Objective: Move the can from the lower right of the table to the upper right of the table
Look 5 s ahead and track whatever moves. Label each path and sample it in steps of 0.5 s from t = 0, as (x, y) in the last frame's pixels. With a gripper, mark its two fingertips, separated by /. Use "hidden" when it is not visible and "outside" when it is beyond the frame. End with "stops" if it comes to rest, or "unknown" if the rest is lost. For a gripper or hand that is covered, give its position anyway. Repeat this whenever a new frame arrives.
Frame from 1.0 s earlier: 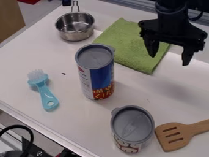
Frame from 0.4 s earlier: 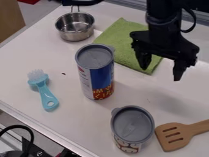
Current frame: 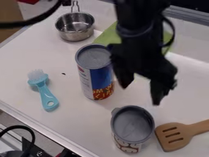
short mushroom can with gray lid: (132, 129) (132, 129) (132, 129) (133, 128) (139, 120) (150, 110) (161, 98) (173, 88) (184, 78) (188, 69) (187, 57)
black robot gripper: (124, 88)/(156, 105) (98, 115)/(124, 140) (81, 128)/(107, 154) (89, 130)/(115, 156) (105, 126)/(132, 149) (119, 117)/(148, 138) (133, 107)/(164, 124) (149, 98)/(180, 112) (162, 91)/(195, 102) (169, 83)/(201, 91) (170, 70)/(202, 75)

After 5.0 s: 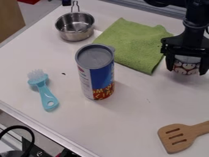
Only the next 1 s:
black robot gripper: (170, 70)/(202, 75) (165, 71)/(196, 77) (156, 74)/(190, 81)

